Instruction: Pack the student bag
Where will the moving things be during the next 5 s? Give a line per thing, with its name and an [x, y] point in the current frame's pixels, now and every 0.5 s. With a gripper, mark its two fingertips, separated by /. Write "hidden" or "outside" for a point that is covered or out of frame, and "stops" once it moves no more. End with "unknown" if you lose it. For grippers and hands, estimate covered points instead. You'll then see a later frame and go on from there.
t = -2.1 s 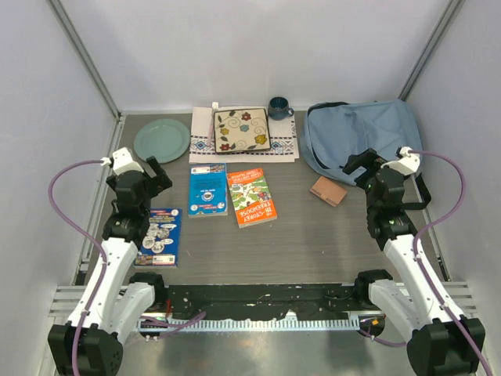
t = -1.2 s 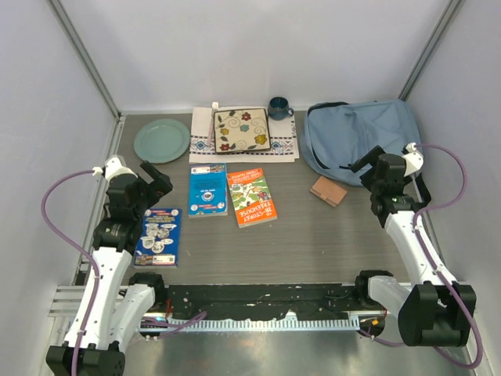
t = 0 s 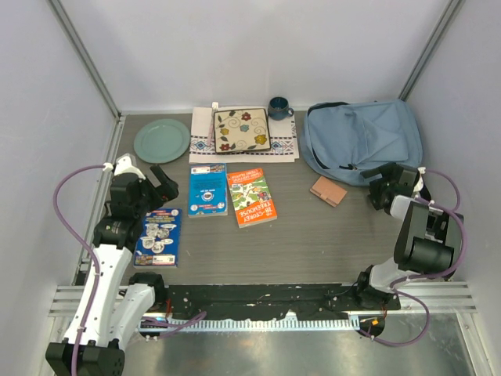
blue backpack: [361, 143] [361, 143] [360, 140] [359, 139] [357, 142] [349, 150] [346, 157] [345, 159] [350, 161] [324, 168] [292, 177]
robot's left gripper: [151, 196]/[176, 183] [152, 196]/[176, 184] [152, 197]/[176, 184] [156, 198]/[180, 186] [171, 192]/[192, 180] [235, 187]/[255, 176] [273, 171]/[291, 158] [290, 169]/[292, 167] [304, 163]/[304, 163] [273, 169]/[274, 169] [253, 186]/[254, 186]
robot's right gripper: [363, 173]/[370, 195] [363, 173]/[368, 186] [364, 182]/[365, 182] [368, 157]/[368, 158] [366, 151]/[366, 152] [357, 174]/[357, 175] [353, 185]/[353, 186] [352, 190]/[352, 190] [357, 194]/[357, 194] [341, 187]/[341, 187] [326, 197]/[326, 197]

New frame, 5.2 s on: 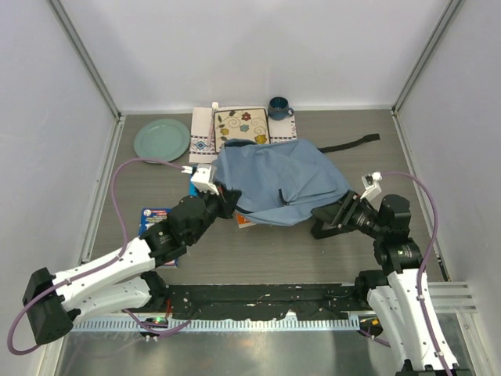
blue backpack: [278, 181] [263, 187] [254, 195] stops
robot's left gripper: [238, 190]/[239, 190] [212, 211]/[213, 211] [196, 225]/[216, 223] [192, 225]/[213, 218] [232, 229]/[255, 226] [240, 233]/[259, 231] [243, 230]/[254, 227] [241, 228]/[249, 226] [248, 225]/[249, 225] [256, 220]/[256, 220] [260, 220]/[260, 220]
robot's right gripper: [313, 210]/[320, 213] [313, 209]/[321, 220] [294, 211]/[307, 222] [290, 213]/[304, 223] [293, 213]/[305, 223] [295, 214]/[305, 221] [295, 213]/[305, 221] [295, 214]/[304, 221] [295, 214]/[304, 221] [290, 215]/[301, 225] [273, 221]/[285, 232]

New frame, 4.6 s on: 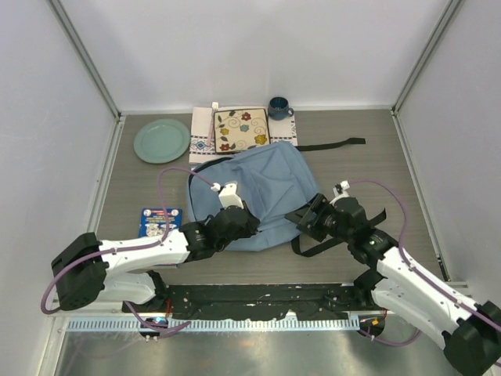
blue backpack: [254, 196] [254, 195] [254, 195] [255, 194] [256, 193] [256, 190] [263, 188] [263, 190] [263, 191] [263, 191] [267, 190]
robot's left gripper: [257, 220]/[258, 220] [262, 220]/[262, 220] [267, 222]/[267, 222] [264, 218]/[265, 218] [264, 218]/[264, 218] [265, 220]/[265, 220] [221, 223]/[221, 223] [219, 226]/[219, 226] [225, 225]/[225, 225] stops
robot's right gripper: [286, 217]/[297, 227] [273, 218]/[285, 229] [278, 218]/[283, 223] [284, 213]/[294, 224] [275, 227]/[287, 241] [279, 220]/[280, 221] [287, 218]/[288, 219] [286, 217]/[296, 227] [258, 237]/[268, 248] [238, 229]/[246, 243] [244, 231]/[244, 232]

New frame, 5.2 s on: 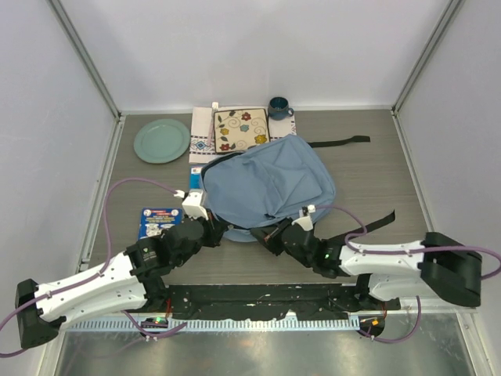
blue backpack: [268, 190] [280, 193] [282, 194] [282, 194] [285, 194] [288, 193] [294, 193] [302, 193] [288, 193] [268, 189] [271, 191]
robot's left gripper: [225, 224]/[226, 224] [227, 220]/[228, 220] [232, 217]/[233, 217] [232, 218]/[232, 219] [233, 220]/[233, 220] [236, 216]/[236, 216] [224, 195]/[225, 195] [235, 198]/[236, 198] [256, 209]/[256, 210] [235, 226]/[235, 226] [251, 230]/[251, 230]
robot's right gripper: [253, 230]/[253, 230] [292, 235]/[292, 235] [304, 235]/[315, 244] [262, 237]/[272, 251] [255, 223]/[260, 240] [273, 225]/[273, 226] [297, 227]/[298, 227] [309, 230]/[309, 230] [304, 224]/[305, 224] [288, 212]/[289, 212] [292, 214]/[309, 224]

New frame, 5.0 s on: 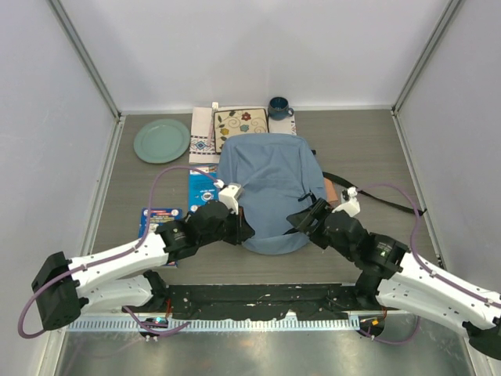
blue backpack: [271, 191] [271, 191] [272, 191] [274, 192] [275, 191] [276, 186] [276, 181] [275, 181] [274, 181] [274, 175] [260, 160]
robot's left gripper: [253, 231]/[254, 231] [257, 230]/[258, 230] [254, 228]/[254, 228] [224, 210]/[224, 210] [224, 197]/[224, 197] [218, 188]/[235, 188] [219, 200]/[241, 196] [227, 204]/[245, 194] [244, 202]/[245, 202] [247, 183]/[248, 183] [241, 154]/[242, 153]
robot's right gripper: [288, 218]/[303, 230] [275, 224]/[285, 242] [277, 232]/[277, 232] [293, 235]/[294, 236] [297, 236]/[297, 236] [300, 236]/[300, 237] [286, 207]/[287, 208] [281, 206]/[282, 207] [275, 206]/[277, 207] [325, 170]/[344, 183] [335, 198]/[353, 211]

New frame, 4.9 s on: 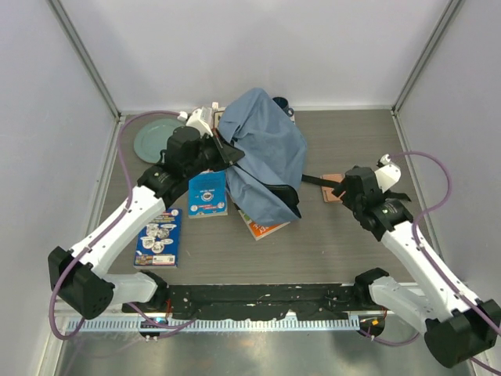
blue backpack: [263, 158] [248, 164] [247, 167] [247, 168] [247, 168] [250, 167] [255, 163] [262, 160] stops
brown leather wallet: [334, 188] [334, 188] [334, 188] [339, 192] [366, 205] [371, 206] stops
robot's left gripper: [242, 153]/[242, 152] [231, 158]/[232, 158] [228, 166]/[229, 166] [228, 168]/[229, 168] [228, 170]/[229, 170] [229, 168]/[230, 168] [241, 143]/[242, 143] [252, 132]/[252, 132] [251, 132]/[251, 132] [247, 132]/[247, 132] [245, 137]/[245, 136]
robot's right gripper: [340, 188]/[359, 201] [323, 189]/[342, 199] [319, 174]/[339, 182] [323, 183]/[343, 188] [359, 193]/[378, 203] [362, 165]/[382, 178] [330, 219]/[343, 228] [321, 223]/[334, 229] [308, 222]/[324, 225] [270, 243]/[290, 235] [243, 242]/[261, 232]

